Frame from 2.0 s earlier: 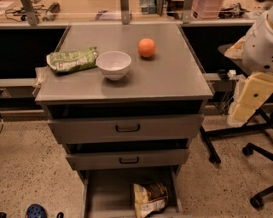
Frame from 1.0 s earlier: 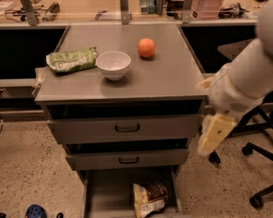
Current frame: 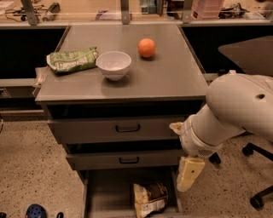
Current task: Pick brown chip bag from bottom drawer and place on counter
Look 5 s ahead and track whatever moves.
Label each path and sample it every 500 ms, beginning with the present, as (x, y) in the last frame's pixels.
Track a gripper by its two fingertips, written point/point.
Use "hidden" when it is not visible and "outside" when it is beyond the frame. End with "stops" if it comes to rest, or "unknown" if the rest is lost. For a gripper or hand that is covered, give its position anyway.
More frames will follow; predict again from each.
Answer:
white robot gripper with yellow fingers: (170, 126)/(181, 189) (168, 136)/(180, 196) (167, 146)/(178, 202) (163, 154)/(174, 206) (154, 159)/(164, 206) (146, 164)/(155, 206) (139, 171)/(149, 210) (139, 173)/(149, 212) (139, 175)/(149, 215) (144, 184)/(150, 211) (144, 194)/(145, 203)

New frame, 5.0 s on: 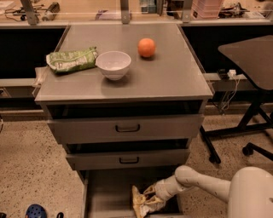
brown chip bag: (148, 201) (146, 198) (143, 198) (146, 198) (148, 198) (158, 190) (165, 188) (165, 171) (166, 152) (168, 136) (179, 105)
white robot gripper with yellow fingers: (144, 194)/(145, 203) (142, 193)/(143, 199) (143, 193)/(144, 199) (147, 193)/(149, 199) (151, 193)/(153, 200) (163, 182)/(165, 190) (170, 179)/(173, 187) (170, 160)/(174, 168) (171, 140)/(176, 148) (172, 123)/(177, 131) (182, 89)/(187, 96)

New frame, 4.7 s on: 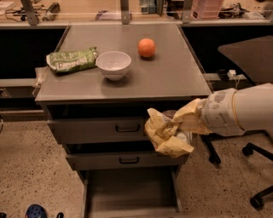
brown chip bag: (169, 132) (184, 91) (191, 72) (195, 65) (192, 61) (186, 58) (180, 56) (187, 55) (188, 55) (183, 56) (181, 58)
white robot gripper with yellow fingers: (173, 120)/(177, 127) (187, 73)/(192, 80) (193, 54)/(199, 60) (195, 49)/(201, 54) (191, 44)/(197, 49) (183, 40)/(190, 45) (176, 36)/(183, 41) (162, 18)/(197, 50) (154, 15)/(196, 54) (144, 24)/(188, 56) (137, 37)/(183, 49)

